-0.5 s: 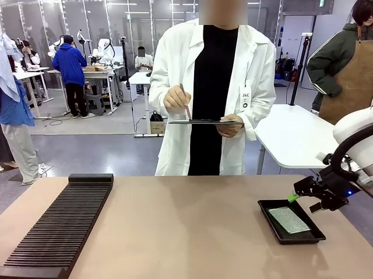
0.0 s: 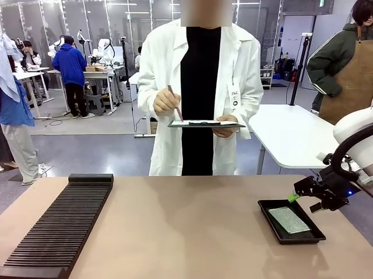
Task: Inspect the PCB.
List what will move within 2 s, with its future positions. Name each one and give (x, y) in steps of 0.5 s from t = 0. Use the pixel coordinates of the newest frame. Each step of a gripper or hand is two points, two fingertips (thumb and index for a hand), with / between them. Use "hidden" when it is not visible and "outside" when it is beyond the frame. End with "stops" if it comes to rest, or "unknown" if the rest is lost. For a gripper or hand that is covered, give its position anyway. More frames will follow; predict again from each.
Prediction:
red pen: (175, 103) (153, 104) (131, 105) (131, 108) (155, 115)
clipboard with white paper: (206, 124) (199, 129) (194, 134) (193, 137) (186, 138)
hand on the left: (179, 100)/(177, 106) (156, 102)/(155, 106) (133, 103)/(134, 106) (132, 106)/(135, 110) (157, 113)/(159, 118)
hand on the right: (217, 119)/(213, 128) (208, 120)/(208, 128) (202, 122)/(205, 129) (201, 123)/(204, 130) (199, 125)/(202, 132)
robot's right gripper: (310, 210)/(290, 199) (307, 201)/(289, 186) (342, 186)/(336, 154) outside (369, 214)/outside

